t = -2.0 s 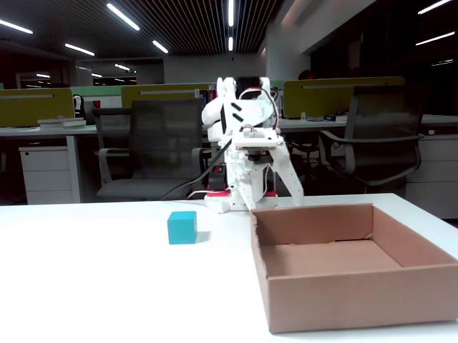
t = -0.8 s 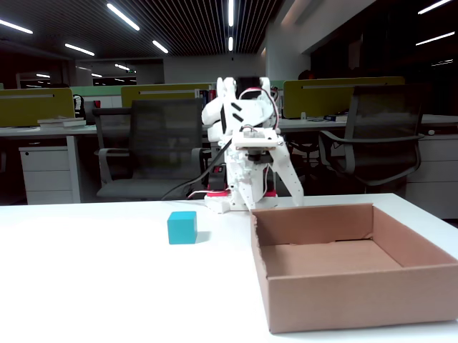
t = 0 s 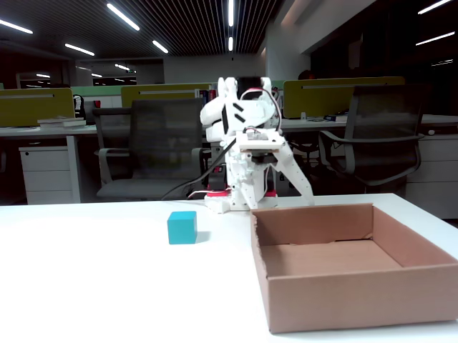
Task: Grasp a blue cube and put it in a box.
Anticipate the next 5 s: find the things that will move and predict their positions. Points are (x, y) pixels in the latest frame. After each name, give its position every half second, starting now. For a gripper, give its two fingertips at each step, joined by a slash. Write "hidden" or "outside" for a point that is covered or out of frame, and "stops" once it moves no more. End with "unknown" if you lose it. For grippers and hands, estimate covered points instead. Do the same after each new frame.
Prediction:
blue cube: (182, 227) (182, 227) (182, 227) (182, 227) (182, 227) (181, 227) (180, 228) (179, 228) (179, 224) (190, 201) (218, 153)
white robot gripper: (255, 210)/(311, 204) (249, 207)/(296, 201) (215, 162)/(264, 161) (182, 163)/(235, 159) (155, 202)/(210, 202) (158, 211)/(205, 212) (160, 221)/(200, 222) (163, 228)/(196, 231) (164, 225)/(197, 228) (174, 203)/(208, 205) (200, 158)/(238, 160)

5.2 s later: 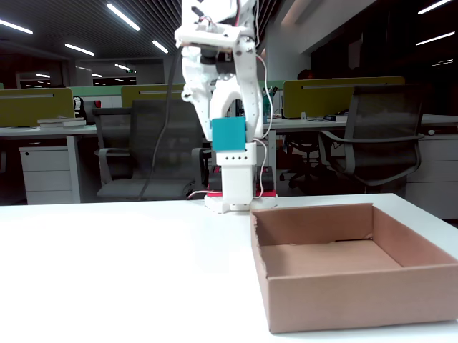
blue cube: (229, 134) (276, 126) (311, 172) (329, 225) (328, 250) stops
white robot gripper: (210, 141)/(250, 141) (255, 134)/(296, 132) (290, 178)/(332, 175) (308, 229)/(351, 226) (307, 255)/(350, 252) (303, 255)/(353, 256) (292, 223)/(358, 218) (270, 183)/(325, 178) (249, 179)/(285, 178) (240, 206)/(272, 202) (241, 218)/(273, 210)

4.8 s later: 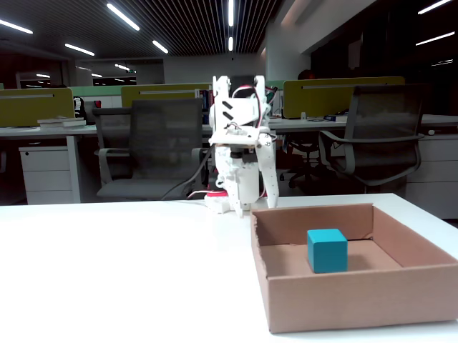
white robot gripper: (240, 217)/(273, 210) (243, 219)/(274, 211) (249, 217)/(283, 210) (257, 213)/(292, 208) (261, 211)/(296, 207) (267, 209)/(301, 204) (272, 207)/(305, 202) (268, 207)/(303, 203) (266, 207)/(303, 203) (266, 207)/(306, 201) (266, 207)/(308, 201)

